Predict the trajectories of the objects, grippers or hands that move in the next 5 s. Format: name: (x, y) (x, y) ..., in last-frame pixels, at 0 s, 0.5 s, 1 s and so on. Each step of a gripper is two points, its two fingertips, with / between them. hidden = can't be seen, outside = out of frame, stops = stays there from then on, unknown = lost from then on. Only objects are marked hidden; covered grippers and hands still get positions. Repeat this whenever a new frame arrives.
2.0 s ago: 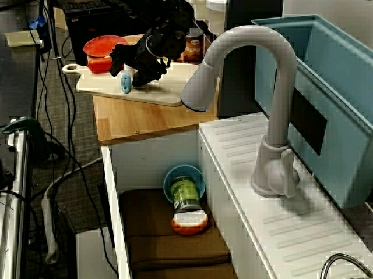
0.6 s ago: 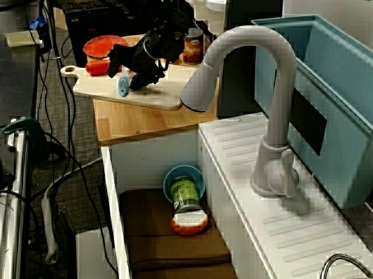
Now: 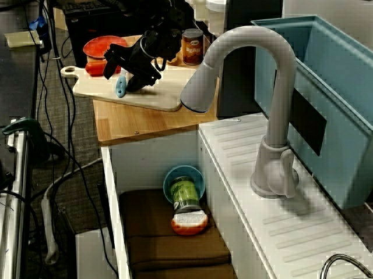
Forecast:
black robot gripper: (107, 78)/(129, 91) (105, 73)/(128, 88) (98, 72)/(122, 86) (91, 71)/(117, 84) (85, 67)/(112, 78) (85, 58)/(112, 68) (89, 54)/(116, 61) (85, 58)/(112, 65) (81, 62)/(106, 71) (82, 63)/(102, 74) (86, 63)/(99, 74)

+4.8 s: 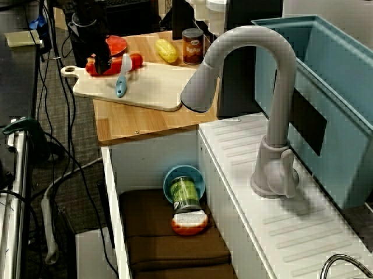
black robot gripper: (83, 63)/(100, 73) (90, 63)/(98, 74) (92, 62)/(97, 74) (93, 61)/(98, 72) (95, 59)/(100, 69) (96, 59)/(101, 70) (100, 59)/(104, 71) (101, 57)/(104, 68) (101, 58)/(104, 69) (103, 59)/(106, 71) (105, 60)/(107, 72)

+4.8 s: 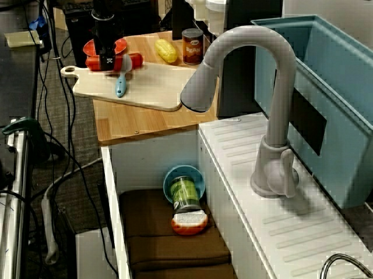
red toy sausage: (114, 63) (114, 63) (114, 63) (113, 62) (113, 62) (112, 60) (116, 57) (124, 59) (126, 61) (131, 62) (138, 68)
black robot gripper: (105, 59)/(107, 71) (105, 61)/(106, 73) (105, 63)/(105, 76) (105, 61)/(105, 73) (105, 60)/(104, 72) (104, 59)/(103, 71) (107, 56)/(107, 68) (112, 58)/(115, 70) (114, 61)/(117, 72) (118, 62)/(122, 73) (125, 67)/(130, 78)

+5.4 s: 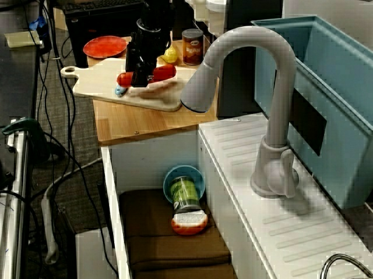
black robot gripper: (132, 74)/(139, 87) (134, 76)/(142, 89) (131, 78)/(141, 93) (125, 80)/(137, 97) (118, 77)/(131, 95) (110, 74)/(124, 91) (102, 71)/(118, 88) (92, 70)/(110, 86) (82, 69)/(103, 85) (82, 66)/(104, 80) (81, 64)/(105, 76)

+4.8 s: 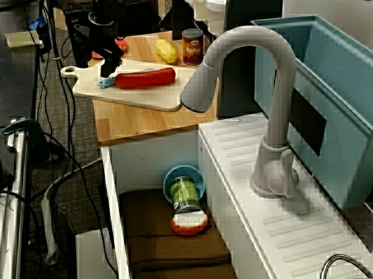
black robot gripper: (82, 65)/(105, 77) (81, 63)/(104, 74) (82, 62)/(102, 72) (82, 66)/(100, 77) (82, 73)/(98, 85) (83, 75)/(99, 87) (85, 73)/(101, 86) (87, 71)/(103, 85) (93, 74)/(109, 88) (100, 75)/(114, 88) (105, 74)/(117, 87)

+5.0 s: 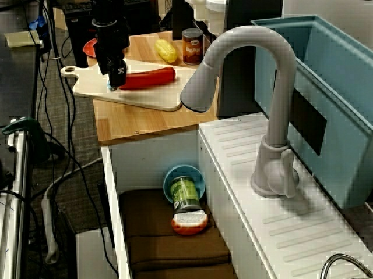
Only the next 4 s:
red toy sausage: (145, 78) (145, 78) (145, 78) (145, 78) (145, 78) (144, 77) (142, 73) (138, 68) (133, 64)
black robot gripper: (105, 74)/(117, 87) (109, 71)/(120, 84) (114, 70)/(125, 83) (122, 72)/(133, 86) (126, 73)/(137, 90) (130, 74)/(140, 89) (129, 71)/(137, 85) (125, 67)/(133, 80) (121, 63)/(129, 76)

